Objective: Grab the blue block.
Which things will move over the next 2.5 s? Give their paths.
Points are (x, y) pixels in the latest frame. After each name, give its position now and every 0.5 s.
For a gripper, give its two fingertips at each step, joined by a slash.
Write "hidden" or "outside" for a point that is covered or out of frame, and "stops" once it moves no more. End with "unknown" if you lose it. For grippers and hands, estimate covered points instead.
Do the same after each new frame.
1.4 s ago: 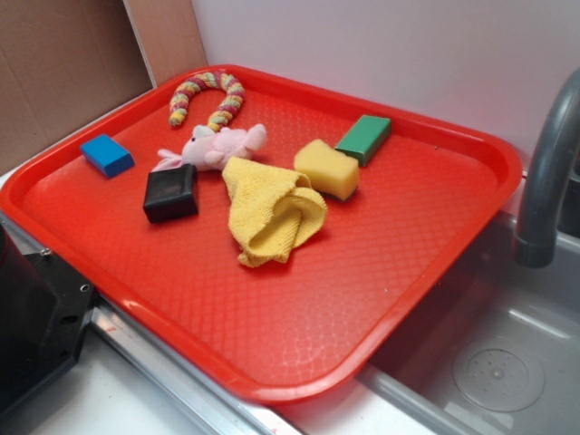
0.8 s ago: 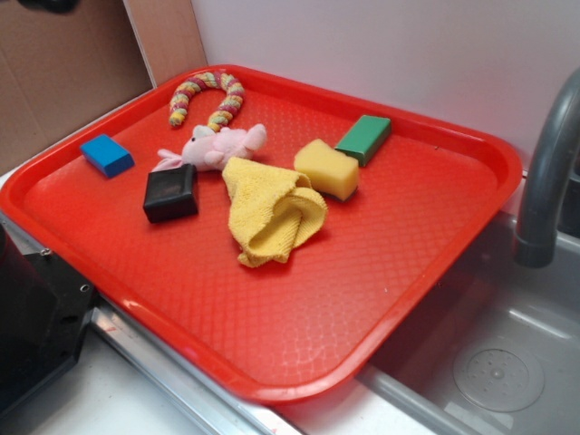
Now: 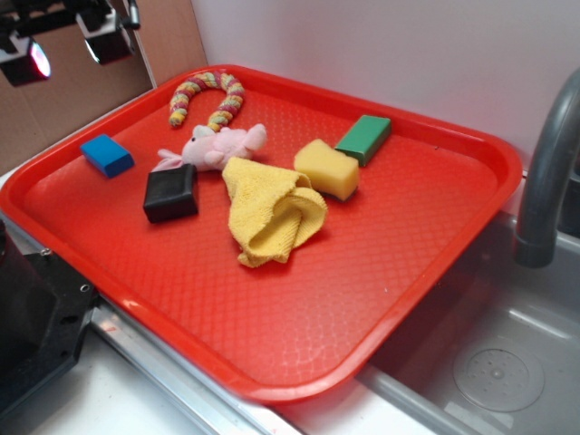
blue block: (107, 155) (107, 155) (106, 156) (111, 157) (85, 129) (65, 39)
black robot gripper: (34, 79)/(106, 60) (55, 127)/(125, 105) (64, 166)/(133, 150) (76, 163)/(135, 148) (55, 130)/(116, 123) (55, 31)/(115, 37)

